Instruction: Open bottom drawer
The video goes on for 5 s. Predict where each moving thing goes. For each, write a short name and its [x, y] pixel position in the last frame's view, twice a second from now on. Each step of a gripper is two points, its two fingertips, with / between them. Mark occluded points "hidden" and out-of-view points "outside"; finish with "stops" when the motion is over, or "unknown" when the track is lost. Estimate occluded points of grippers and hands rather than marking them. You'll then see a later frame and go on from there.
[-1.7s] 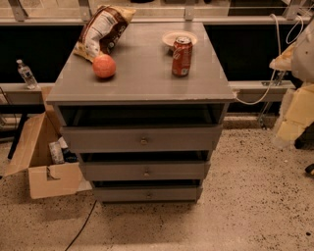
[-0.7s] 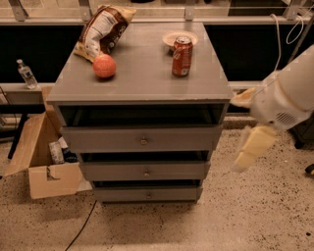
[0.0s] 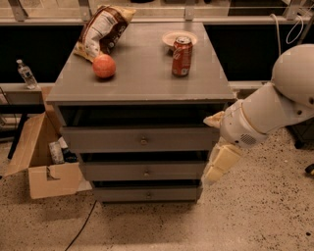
robot gripper with yellow fingers: [205, 121]/[207, 182] [195, 150]/[196, 207] [189, 165]/[190, 218] [185, 172]/[185, 222] [181, 179]/[180, 225] [179, 183]/[181, 226] [178, 185]/[182, 226] [176, 187]/[183, 228] [176, 188]/[185, 226] [177, 186]/[186, 222] [177, 186]/[186, 222]

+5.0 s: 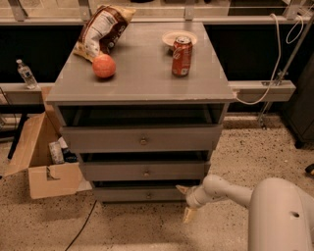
grey wooden drawer: [147, 192] [147, 192] [147, 192] [147, 192] [147, 192] [147, 194] [147, 196] [147, 199] stops
robot gripper with yellow fingers: [177, 186]/[186, 222] [176, 185]/[185, 220] [175, 183]/[183, 218] [174, 180]/[181, 215] [173, 181]/[179, 215] [175, 185]/[178, 206] [176, 189]/[178, 204] [177, 194]/[179, 207] [178, 195]/[179, 208] [178, 195]/[179, 208] [178, 190]/[182, 215]

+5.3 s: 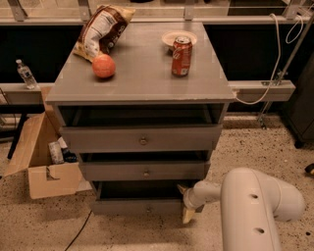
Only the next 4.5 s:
grey wooden drawer: [147, 199] [147, 199] [147, 202] [147, 207] [147, 211] stops
robot gripper with yellow fingers: [178, 185]/[185, 223] [174, 193]/[183, 229] [173, 201]/[181, 232] [173, 211]/[179, 232] [174, 221]/[177, 233] [175, 221]/[177, 235] [176, 222]/[177, 236] stops

